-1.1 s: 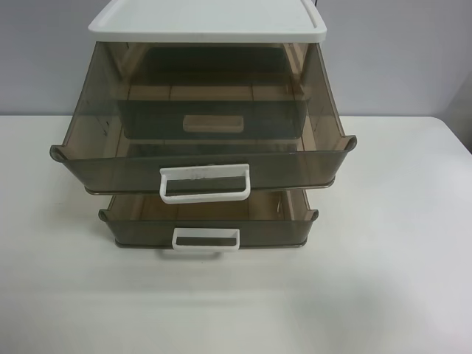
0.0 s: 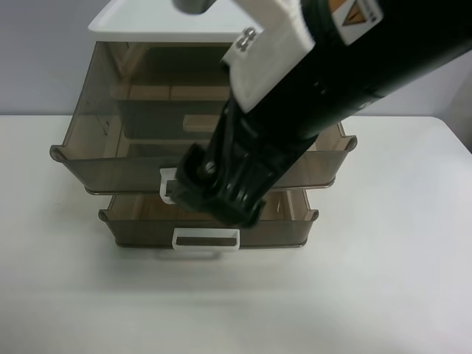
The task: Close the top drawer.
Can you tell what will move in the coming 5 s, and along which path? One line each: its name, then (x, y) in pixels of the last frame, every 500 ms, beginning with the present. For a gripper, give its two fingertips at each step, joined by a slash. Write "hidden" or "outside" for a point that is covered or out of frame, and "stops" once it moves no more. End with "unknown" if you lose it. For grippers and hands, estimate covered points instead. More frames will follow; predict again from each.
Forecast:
translucent brown drawer with white handle: (204, 120) (204, 120) (204, 120) (204, 120) (205, 105) (206, 90) (207, 77) (209, 68) stops
black robot gripper: (223, 218)/(215, 206) (200, 261)/(196, 251) (176, 305)/(177, 295) (153, 349)/(157, 339) (163, 296)/(167, 287) (174, 239)/(178, 231) (183, 188)/(187, 181) (188, 148)/(192, 142) (182, 137)/(186, 131) outside outside

